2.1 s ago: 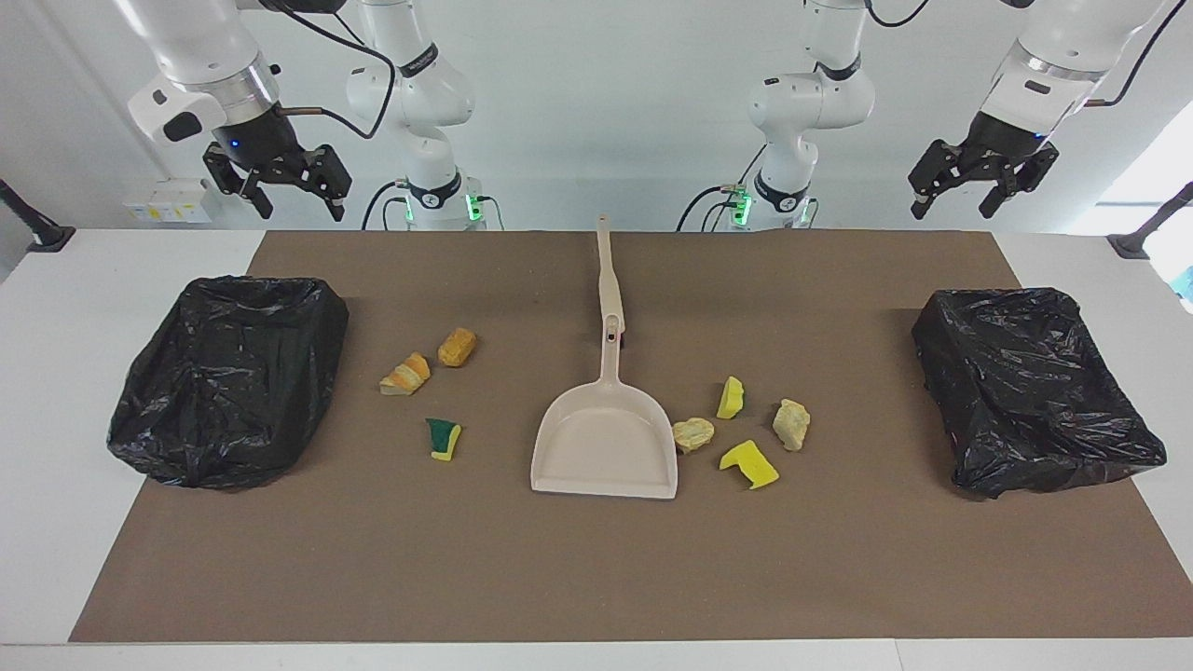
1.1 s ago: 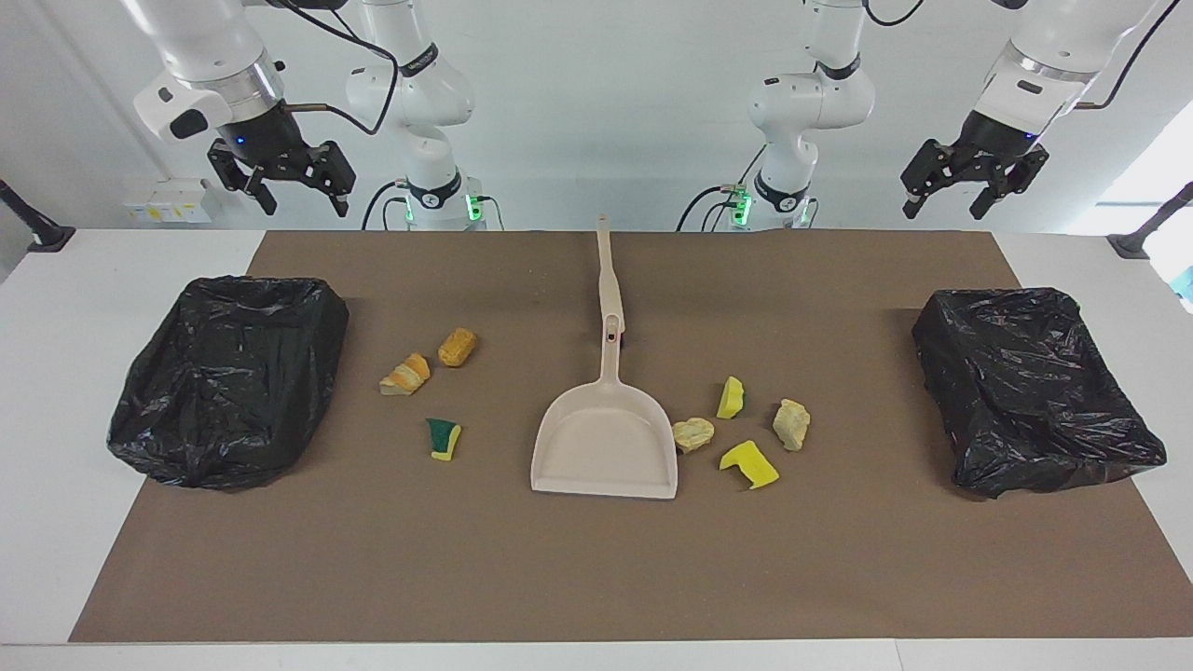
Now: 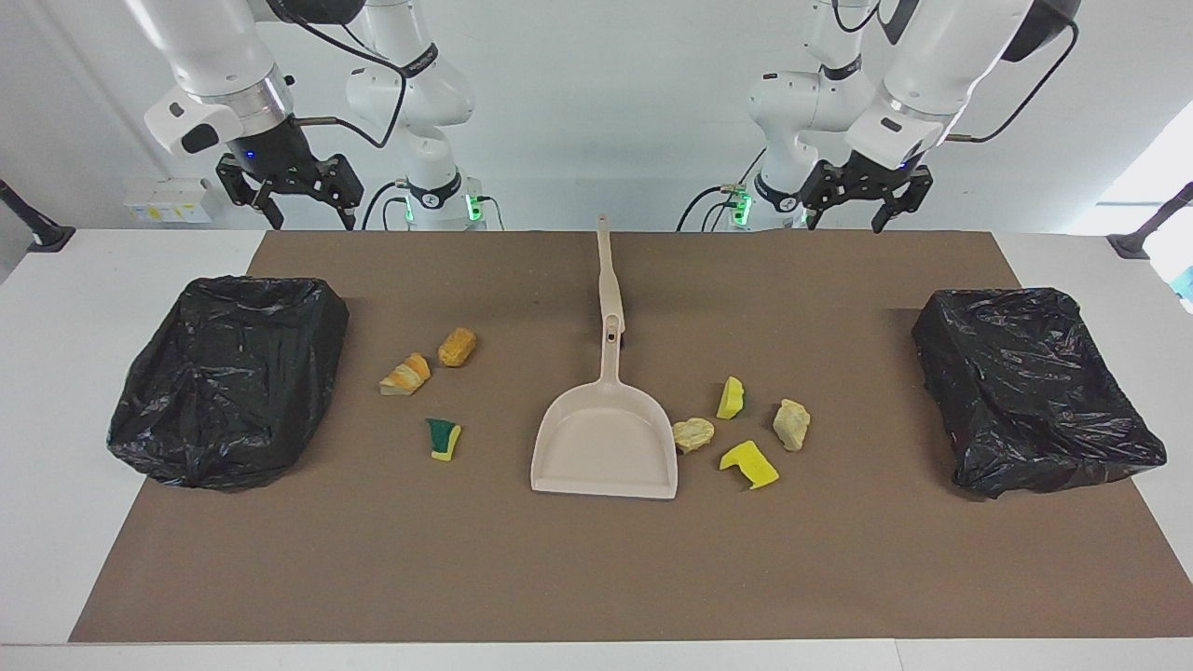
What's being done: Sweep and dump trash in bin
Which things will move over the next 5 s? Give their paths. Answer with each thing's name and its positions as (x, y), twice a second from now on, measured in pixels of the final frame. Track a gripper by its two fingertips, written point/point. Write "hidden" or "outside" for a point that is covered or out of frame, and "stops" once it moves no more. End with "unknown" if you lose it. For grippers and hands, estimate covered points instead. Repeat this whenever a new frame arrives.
beige hand brush with black bristles: (610, 287) (610, 287) (610, 287) (610, 287) (610, 287) (610, 287) (624, 289) (659, 295) (703, 304) (780, 321) (835, 368)
robot's left gripper: (814, 227)/(874, 229) (707, 247)/(763, 247) (624, 252)/(674, 252) (592, 264)/(637, 266) (586, 259)/(629, 262) (599, 265)/(617, 266) (620, 265)/(631, 266) (660, 262)/(672, 263) (706, 265)/(719, 267) (776, 276)/(790, 277) (824, 335)/(837, 333)
robot's right gripper: (282, 225)/(348, 226) (302, 251)/(369, 249) (354, 291)/(418, 286) (440, 334)/(500, 333) (517, 347)/(573, 348) (564, 348)/(620, 350) (570, 351)/(624, 356) (581, 354)/(632, 358) (583, 355)/(627, 360) (593, 350)/(631, 354) (603, 349)/(620, 351)

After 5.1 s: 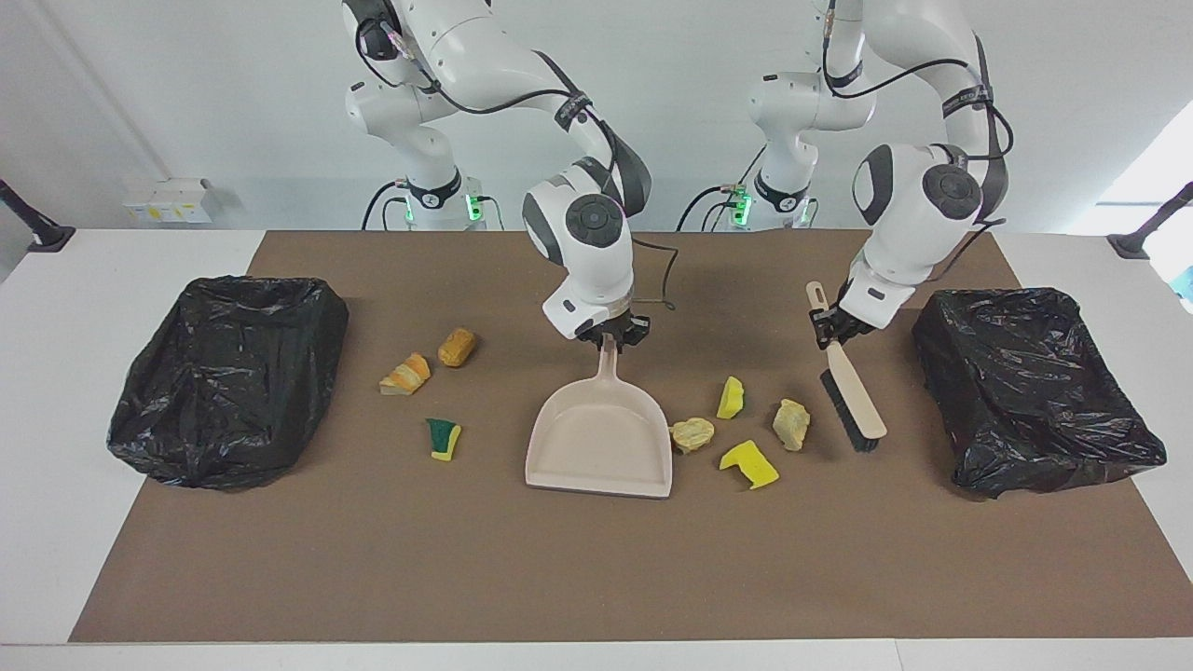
beige dustpan: (600, 429) (613, 426) (606, 422) (590, 413) (576, 408) (583, 403) (591, 402) (593, 403) (591, 400) (598, 399) (605, 399)
beige hand brush with black bristles: (846, 380) (832, 388) (831, 389) (808, 390) (765, 386) (731, 380) (704, 369) (768, 397) (748, 425) (693, 405) (645, 376)
small yellow and green sponge piece: (731, 397) (731, 397) (731, 397) (729, 397) (721, 396) (691, 395) (641, 387) (613, 380) (610, 379) (606, 375) (602, 371)
notched yellow sponge piece: (749, 464) (749, 464) (749, 464) (749, 464) (749, 465) (736, 465) (725, 463) (725, 462) (703, 458) (657, 436) (610, 412)
pale oval bread piece: (692, 434) (692, 434) (691, 434) (690, 434) (690, 434) (675, 436) (656, 437) (651, 436) (648, 435) (620, 416) (589, 395)
pale angular bread chunk: (792, 423) (792, 423) (791, 423) (775, 423) (744, 423) (714, 422) (674, 412) (654, 404) (651, 403) (642, 387) (632, 369)
robot's left gripper: (822, 347)/(835, 346) (808, 357)/(821, 356) (806, 359)/(819, 358) (781, 362)/(793, 361) (735, 357)/(747, 355) (678, 345)/(689, 343) (643, 326)/(656, 325) (758, 356)/(772, 355) (751, 393)/(765, 395) (692, 371)/(705, 374) (652, 336)/(665, 339)
robot's right gripper: (601, 348)/(618, 349) (568, 346)/(585, 341) (522, 366)/(534, 354) (498, 376)/(506, 362) (494, 377)/(502, 362) (510, 376)/(516, 362) (513, 378)/(519, 364) (513, 378)/(520, 364) (511, 375)/(517, 361) (509, 368)/(516, 354) (526, 371)/(533, 357)

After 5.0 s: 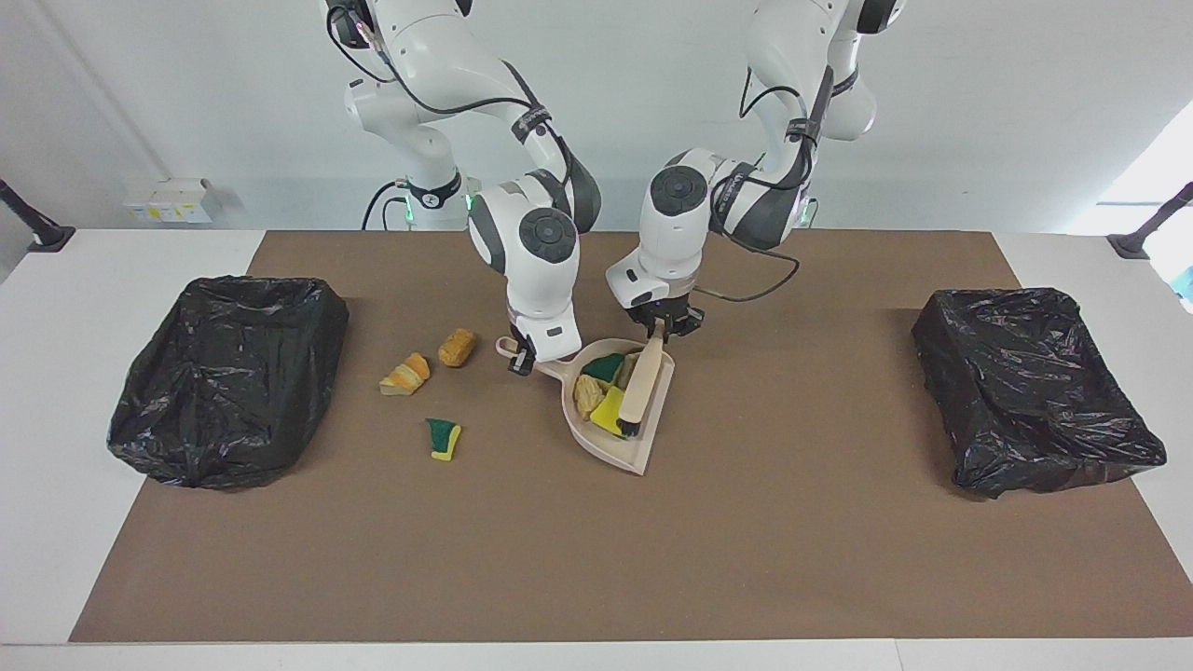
beige dustpan: (606, 399) (598, 399) (558, 379) (475, 347) (383, 323) (282, 322) (194, 327) (170, 318) (161, 313) (149, 306) (143, 305)
beige hand brush with black bristles: (643, 376) (676, 367) (739, 323) (684, 301) (640, 304) stops
small yellow and green sponge piece: (602, 371) (598, 371) (556, 351) (475, 323) (384, 297) (287, 294) (205, 298) (189, 291) stops
notched yellow sponge piece: (610, 412) (619, 414) (584, 394) (505, 362) (411, 338) (306, 337) (216, 345) (208, 339) (235, 341) (259, 340) (255, 334)
pale oval bread piece: (589, 395) (587, 397) (547, 380) (466, 355) (371, 330) (268, 324) (181, 324) (171, 317) (189, 321) (214, 345) (211, 375)
pale angular bread chunk: (632, 369) (636, 367) (599, 343) (518, 308) (429, 284) (334, 286) (254, 299) (235, 296) (245, 303) (270, 314) (280, 317)
robot's left gripper: (651, 337)/(664, 341) (697, 325)/(711, 327) (720, 282)/(734, 280) (663, 268)/(676, 267) (622, 280)/(634, 278) (616, 276)/(627, 275) (606, 280)/(641, 275) (640, 312)/(684, 301) (731, 315)/(777, 304) (806, 320)/(854, 312) (867, 314)/(919, 310)
robot's right gripper: (525, 370)/(532, 356) (510, 377)/(516, 362) (471, 363)/(477, 347) (374, 344)/(379, 327) (268, 314)/(274, 296) (150, 299)/(161, 283) (65, 289)/(78, 274) (54, 258)/(71, 245) (42, 244)/(59, 231) (31, 233)/(48, 218) (15, 235)/(33, 221)

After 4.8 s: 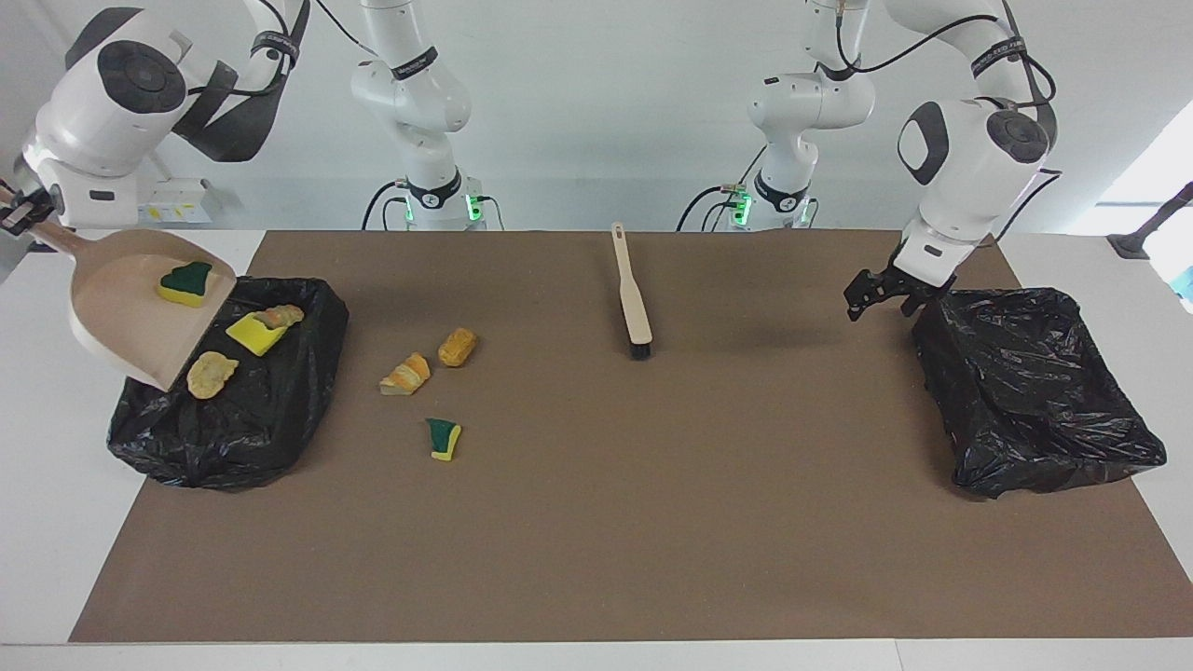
beige dustpan: (140, 300) (149, 313) (114, 302) (107, 305) (122, 308) (155, 313) (199, 332) (246, 352) (324, 368) (438, 395) (537, 428)
small yellow and green sponge piece: (185, 283) (197, 296) (166, 285) (180, 301) hidden hidden hidden hidden (246, 330) stops
robot's left gripper: (857, 318)/(906, 314) (887, 289)/(943, 286) (907, 234)/(968, 233) (912, 224)/(974, 222) stops
robot's right gripper: (11, 230)/(28, 215) (23, 244)/(40, 229) outside outside/(3, 229) (0, 242)/(15, 225) (26, 251)/(43, 235) (85, 258)/(107, 247) (208, 256)/(232, 252) (310, 268)/(332, 266) (437, 304)/(457, 303) (537, 334)/(556, 334)

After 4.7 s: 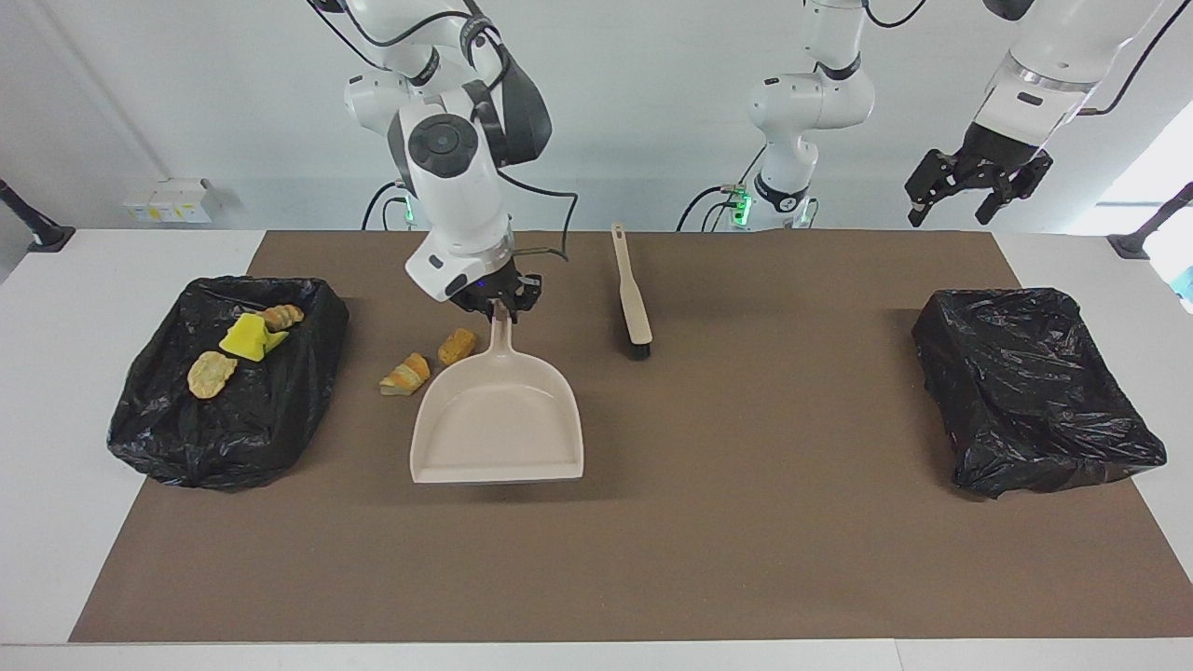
beige dustpan: (498, 412) (575, 443) (621, 460) (630, 463) stops
beige hand brush with black bristles: (632, 300) (632, 300) hidden hidden (632, 300) (632, 300) (632, 300) (632, 300) (630, 300) (602, 299) (555, 306)
robot's left gripper: (918, 222)/(981, 220) (918, 222)/(981, 220) (918, 222)/(981, 220) (918, 222)/(981, 220) (918, 222)/(981, 220) (918, 222)/(981, 220) (918, 222)/(981, 220) (918, 222)/(981, 220) (887, 222)/(951, 223) (733, 291)/(794, 294) (635, 348)/(691, 356)
robot's right gripper: (493, 319)/(512, 319) (572, 352)/(591, 352) (616, 381)/(633, 381) (627, 365)/(665, 365) (617, 335)/(668, 334) (604, 286)/(650, 287) (599, 260)/(642, 261) (605, 252)/(634, 253) (613, 253)/(629, 254) (614, 252)/(626, 252) (566, 243)/(579, 245)

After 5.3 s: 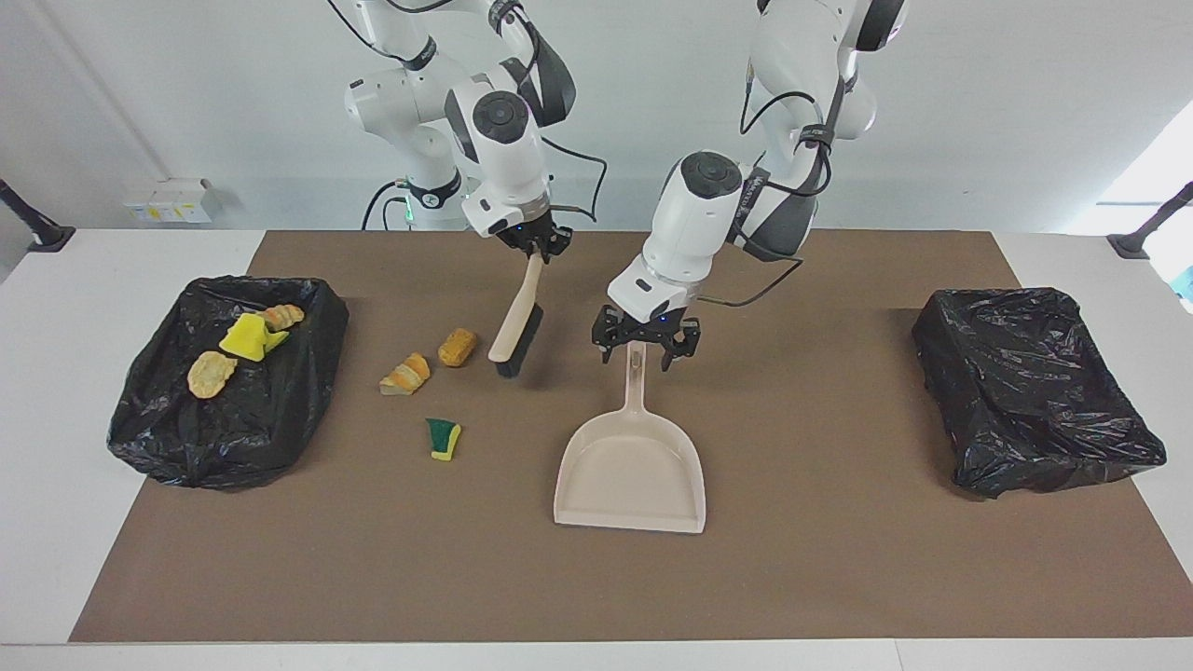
beige dustpan: (630, 464) (630, 464) (630, 464) (629, 464) (626, 465) (624, 466) (623, 466) (618, 463) (681, 433) (670, 395) (661, 381)
beige hand brush with black bristles: (522, 313) (450, 327) (390, 333) (395, 341) (450, 342) (459, 350) (416, 384) (423, 394) (436, 358) (436, 334) (425, 324)
golden brown nugget: (457, 347) (457, 347) (457, 347) (463, 345) (485, 337) (495, 331) stops
striped orange croissant piece: (405, 375) (405, 375) (405, 375) (420, 375) (473, 375) (503, 377) (507, 378) (507, 378) (509, 376) (516, 371) (518, 369)
green-topped yellow sponge piece: (444, 438) (444, 438) (444, 438) (444, 438) (444, 438) (444, 438) (444, 439) (451, 430) (471, 390) (470, 373) (467, 367)
robot's left gripper: (608, 360)/(662, 367) (603, 357)/(654, 364) (610, 371)/(661, 379) (622, 379)/(638, 382) (643, 384)/(648, 385) (630, 378)/(662, 388) (630, 381)/(669, 392) (654, 390)/(670, 398) (757, 380)/(767, 395) (751, 362)/(755, 377) (733, 353)/(738, 368)
robot's right gripper: (535, 257)/(549, 259) (460, 269)/(474, 273) (395, 269)/(409, 273) (392, 286)/(406, 288) (444, 288)/(457, 289) (468, 284)/(482, 284) (388, 325)/(404, 323) (388, 342)/(402, 337) (398, 313)/(411, 307) (412, 284)/(425, 278) (399, 275)/(413, 272)

